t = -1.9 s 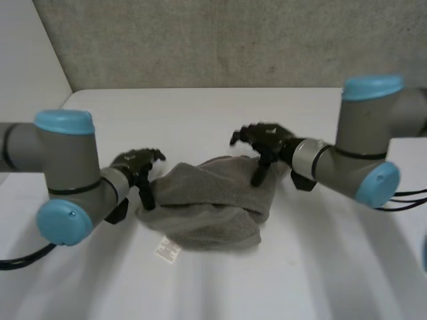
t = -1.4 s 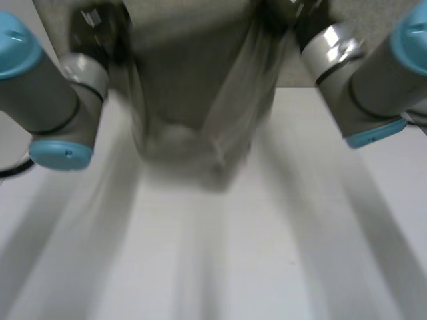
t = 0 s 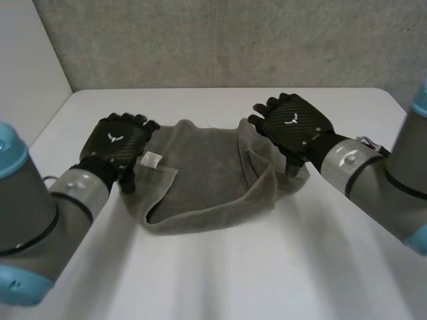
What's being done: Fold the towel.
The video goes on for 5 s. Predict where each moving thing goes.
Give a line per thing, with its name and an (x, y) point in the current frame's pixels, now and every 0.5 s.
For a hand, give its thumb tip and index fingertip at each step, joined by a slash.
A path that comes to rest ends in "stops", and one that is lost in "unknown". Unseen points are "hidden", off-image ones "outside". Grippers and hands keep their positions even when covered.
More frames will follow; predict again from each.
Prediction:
gray towel: (204, 173) (204, 173) (204, 172) (204, 168) (222, 113) (219, 130) (206, 87) (204, 136) (213, 154) (211, 158) (205, 163)
left robot hand: (129, 191)/(157, 127) (134, 205)/(177, 171) (141, 212)/(170, 196) (136, 201)/(161, 189) (60, 94)/(79, 63) (90, 78)/(104, 58) (95, 95)/(107, 73) (108, 176)/(121, 157) (100, 193)/(123, 149) (96, 199)/(117, 156) (94, 207)/(110, 174)
right robot hand: (291, 173)/(251, 119) (277, 190)/(243, 168) (280, 197)/(255, 182) (294, 188)/(270, 171) (374, 70)/(360, 52) (335, 62)/(316, 37) (315, 90)/(295, 55) (304, 165)/(283, 138) (320, 206)/(295, 168) (325, 211)/(299, 170) (325, 210)/(300, 168)

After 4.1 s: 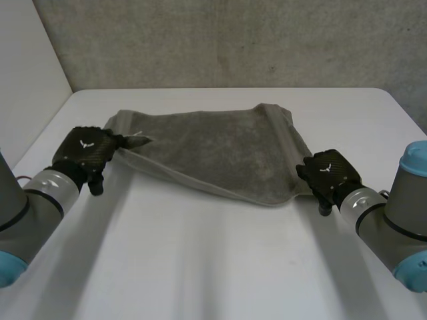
gray towel: (215, 154) (209, 159) (204, 164) stops
left robot hand: (97, 192)/(123, 141) (95, 200)/(116, 160) (94, 209)/(109, 178) (106, 200)/(128, 163) (137, 199)/(165, 153) (112, 211)/(142, 162) (87, 222)/(120, 171) (68, 230)/(102, 178) (77, 217)/(104, 177) (86, 205)/(106, 176) (94, 196)/(107, 175)
right robot hand: (324, 212)/(299, 171) (325, 211)/(299, 169) (325, 210)/(300, 168) (325, 210)/(300, 168) (325, 211)/(299, 170) (325, 212)/(299, 170) (325, 212)/(298, 170) (325, 212)/(299, 170) (327, 207)/(305, 164) (329, 201)/(310, 159) (329, 197)/(313, 157)

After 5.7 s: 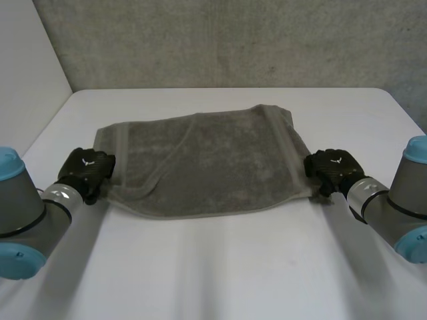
gray towel: (203, 165) (203, 165) (203, 163) (206, 153) (222, 164) (232, 172) (229, 169) (225, 165) stops
left robot hand: (95, 199)/(109, 179) (104, 205)/(119, 185) (111, 207)/(125, 188) (111, 200)/(125, 182) (94, 193)/(111, 174) (110, 174)/(126, 157) (126, 159)/(141, 135) (130, 146)/(145, 111) (105, 151)/(123, 105) (108, 191)/(123, 157) (110, 181)/(121, 167)
right robot hand: (323, 193)/(308, 173) (319, 196)/(303, 176) (319, 196)/(305, 176) (328, 177)/(316, 155) (372, 140)/(352, 117) (353, 141)/(336, 120) (336, 148)/(319, 116) (330, 148)/(314, 103) (346, 141)/(334, 89) (346, 184)/(332, 154) (357, 181)/(345, 162)

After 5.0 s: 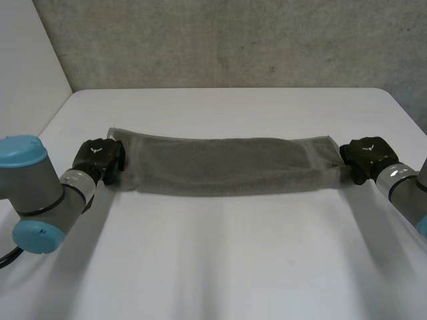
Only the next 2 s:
gray towel: (228, 165) (249, 169) (273, 171) (271, 174) (250, 179)
left robot hand: (110, 181)/(121, 167) (111, 185)/(126, 148) (103, 172)/(120, 115) (116, 160)/(134, 100) (147, 155)/(168, 95)
right robot hand: (357, 181)/(345, 162) (390, 173)/(380, 152) (375, 123)/(361, 97) (310, 121)/(286, 82) (236, 167)/(198, 115)

